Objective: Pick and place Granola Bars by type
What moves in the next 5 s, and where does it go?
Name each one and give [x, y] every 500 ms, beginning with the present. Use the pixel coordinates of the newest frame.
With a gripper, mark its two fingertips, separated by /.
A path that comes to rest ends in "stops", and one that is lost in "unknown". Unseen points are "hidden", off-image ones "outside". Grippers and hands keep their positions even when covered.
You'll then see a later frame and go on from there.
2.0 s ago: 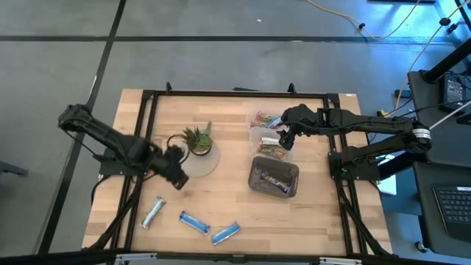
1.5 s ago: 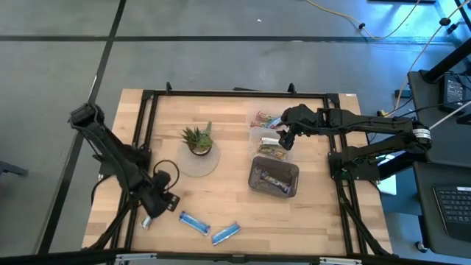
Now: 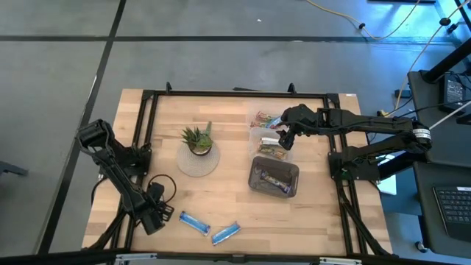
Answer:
silver granola bar: hidden hidden hidden hidden hidden [253, 121] [267, 132] [264, 139] [264, 141] [264, 143] [264, 146]
robot's left gripper: [154, 205]/[161, 208] [154, 204]/[159, 207] [159, 206]/[160, 207] [191, 173]/[193, 174] [226, 126]/[226, 128] [259, 119]/[260, 121] [270, 134]/[270, 136] [268, 138]/[269, 140] [268, 138]/[269, 141] [267, 134]/[266, 141] [224, 162]/[222, 168]
robot's right gripper: [276, 132]/[283, 121] [276, 132]/[283, 121] [277, 132]/[283, 121] [274, 131]/[281, 120] [277, 129]/[283, 119] [282, 123]/[290, 114] [290, 127]/[299, 118] [290, 128]/[299, 119] [290, 128]/[299, 119] [290, 129]/[298, 120] [286, 129]/[295, 121]

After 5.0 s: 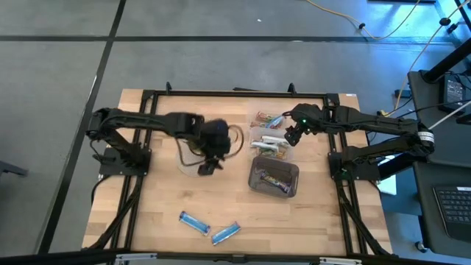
blue granola bar: [194, 223] [194, 223] [194, 223] [194, 223] [194, 223] [195, 223] [198, 221] [205, 211] [235, 189] [263, 177] [267, 182]
robot's left gripper: [224, 162]/[222, 168] [202, 189]/[201, 196] [191, 201]/[189, 208] [196, 216]/[193, 224] [197, 220]/[194, 227] [198, 219]/[197, 227] [198, 219]/[197, 225] [203, 214]/[203, 215] [242, 189]/[242, 190] [265, 177]/[265, 178] [269, 182]/[269, 183]

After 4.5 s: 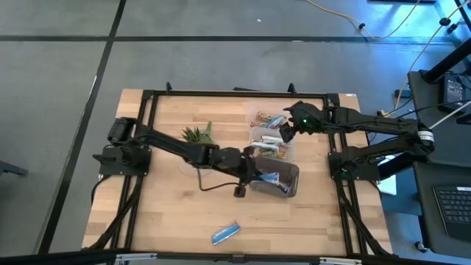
blue granola bar: [263, 177] [267, 182] [268, 181] [268, 182] [267, 184] stops
blue granola bar: [226, 233] [226, 233] [226, 233] [226, 233] [226, 233] [226, 233] [225, 233] [225, 232] [224, 231] [227, 220] [233, 201]
robot's left gripper: [265, 177]/[265, 178] [269, 182]/[269, 183] [269, 181]/[269, 182] [269, 177]/[269, 181] [264, 165]/[264, 176] [239, 170]/[238, 182] [233, 196]/[232, 208] [230, 222]/[231, 234] [231, 224]/[233, 234] [224, 226]/[225, 234] [222, 224]/[223, 228]

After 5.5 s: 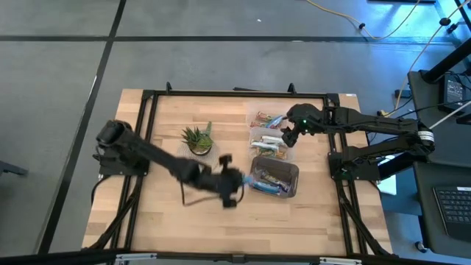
blue granola bar: [240, 183] [257, 141] [267, 139] [265, 127] [263, 114] [264, 118] stops
robot's left gripper: [245, 179]/[245, 182] [265, 137]/[266, 140] [274, 137]/[274, 140] [274, 125]/[274, 128] [270, 112]/[270, 114] [269, 116]/[270, 118] [268, 117]/[268, 119] [268, 116]/[269, 122] [269, 117]/[271, 123] [267, 117]/[266, 126] [229, 128]/[230, 140]
robot's right gripper: [281, 130]/[288, 121] [282, 123]/[292, 115] [283, 119]/[294, 113] [283, 119]/[294, 113] [284, 118]/[294, 112] [284, 118]/[294, 113] [284, 118]/[294, 113] [284, 121]/[294, 115] [283, 124]/[292, 116] [295, 147]/[300, 136] [295, 165]/[298, 153]

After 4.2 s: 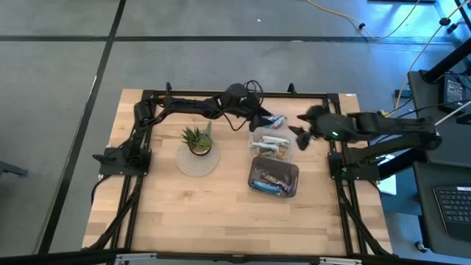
robot's left gripper: [272, 116]/[273, 122] [254, 116]/[255, 127] [216, 132]/[217, 142] [206, 132]/[208, 140] [206, 129]/[208, 141] [205, 127]/[208, 138] [192, 124]/[194, 129] [182, 126]/[184, 130] stops
robot's right gripper: [287, 126]/[296, 116] [294, 158]/[298, 145] [297, 170]/[297, 157] [298, 161]/[299, 149] [298, 155]/[300, 144] [297, 150]/[300, 140] [296, 142]/[301, 132] [292, 144]/[296, 135] [297, 136]/[301, 127] stops

